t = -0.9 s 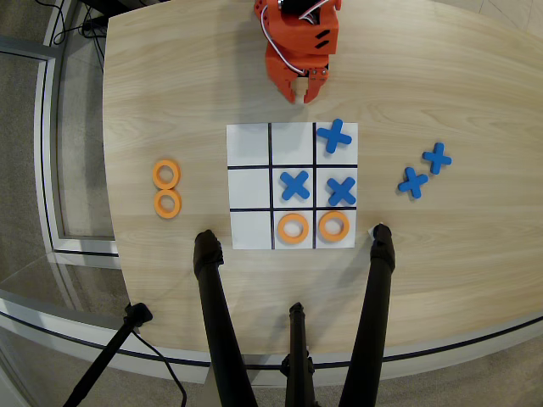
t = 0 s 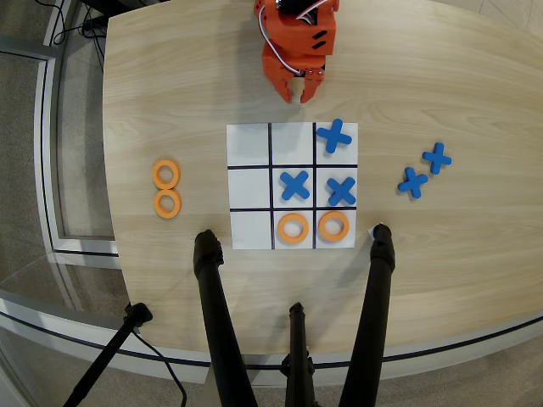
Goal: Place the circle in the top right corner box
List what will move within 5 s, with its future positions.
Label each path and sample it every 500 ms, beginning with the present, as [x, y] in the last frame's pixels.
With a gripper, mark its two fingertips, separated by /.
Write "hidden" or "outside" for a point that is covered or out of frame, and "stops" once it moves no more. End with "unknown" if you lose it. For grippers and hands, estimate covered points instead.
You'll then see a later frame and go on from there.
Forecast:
gripper: [289, 98]/[295, 98] [281, 94]/[293, 96] [222, 141]/[235, 148] [170, 174]/[182, 184] [170, 178]/[182, 187] [170, 177]/[181, 185] [181, 137]/[190, 145] [190, 124]/[191, 126] [249, 189]/[251, 190] [259, 222]/[262, 223] [259, 228]/[261, 229]

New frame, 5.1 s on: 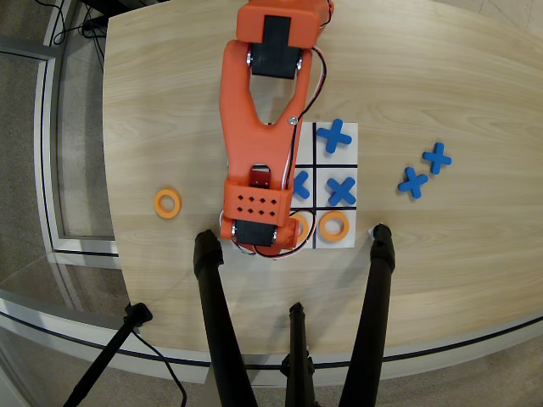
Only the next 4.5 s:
gripper: [259, 231]/[261, 232] [258, 235]/[261, 236] [257, 241]/[265, 245] [246, 189]/[256, 192] [282, 114]/[291, 115] [281, 98]/[281, 98] [213, 43]/[213, 43] [212, 21]/[212, 21] stops

